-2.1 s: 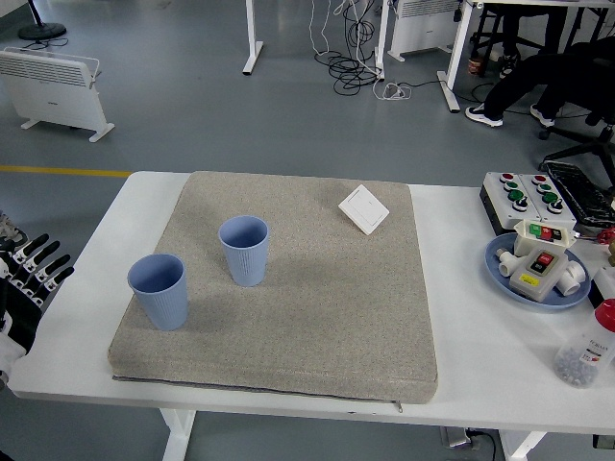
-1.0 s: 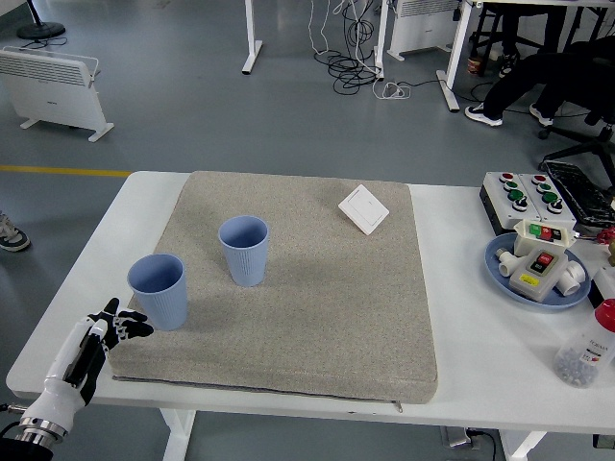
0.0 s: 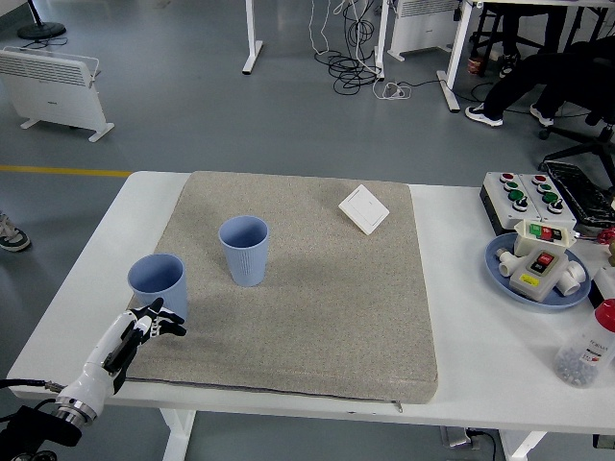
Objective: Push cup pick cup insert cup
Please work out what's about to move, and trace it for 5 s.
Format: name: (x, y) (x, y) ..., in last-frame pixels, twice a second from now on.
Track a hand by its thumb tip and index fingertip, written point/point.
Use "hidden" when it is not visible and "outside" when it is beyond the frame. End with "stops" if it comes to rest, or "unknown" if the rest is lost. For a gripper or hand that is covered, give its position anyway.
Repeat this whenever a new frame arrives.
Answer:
blue ribbed cup: (160, 292) (160, 289) (159, 285) (161, 276) (164, 265) (165, 258) (166, 253) (168, 248) (172, 243) (174, 239) (175, 235)
black and white robot hand: (161, 299)/(184, 321) (168, 300)/(186, 323) (163, 296)/(181, 318) (173, 286)/(187, 309) (181, 276)/(190, 297) (179, 266)/(187, 288) (179, 258)/(186, 280) (183, 251)/(190, 273) (191, 247)/(198, 269) (196, 245)/(202, 267) (198, 239)/(202, 261)

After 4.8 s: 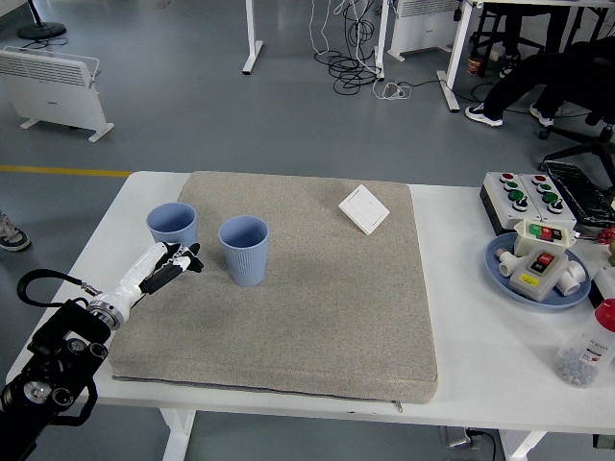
black and white robot hand: (198, 244)/(203, 266) (197, 232)/(202, 254) (199, 232)/(204, 255) (183, 230)/(189, 251) (193, 184)/(190, 198) (249, 230)/(244, 183) (263, 266)/(267, 205) (255, 266)/(271, 218) (252, 267)/(269, 229) (251, 271)/(269, 237) (253, 261)/(273, 228)

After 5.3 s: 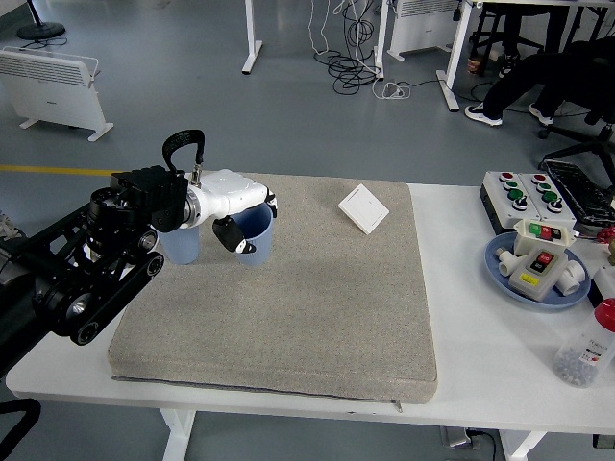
blue ribbed cup: (249, 232) (213, 166) (181, 174) (168, 177) (163, 185) (166, 187) (167, 196) (175, 222) stops
black and white robot hand: (255, 250)/(276, 216) (223, 183)/(238, 146) (192, 188)/(204, 153) (179, 189)/(188, 155) (177, 197)/(186, 163) (179, 200)/(188, 166) (178, 202)/(192, 150) (184, 200)/(192, 136) (208, 156)/(194, 105) (122, 128)/(135, 114) (64, 148)/(96, 151)

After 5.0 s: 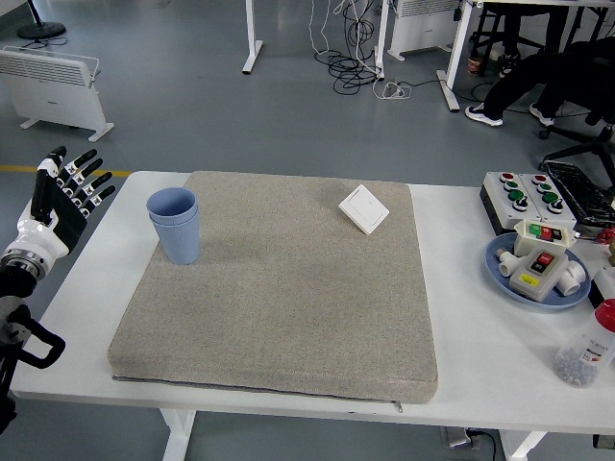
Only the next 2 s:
black and white robot hand: (64, 148)/(96, 151) (66, 181)/(99, 182) (76, 189)/(108, 191) (79, 195)/(107, 196) (83, 202)/(106, 203)

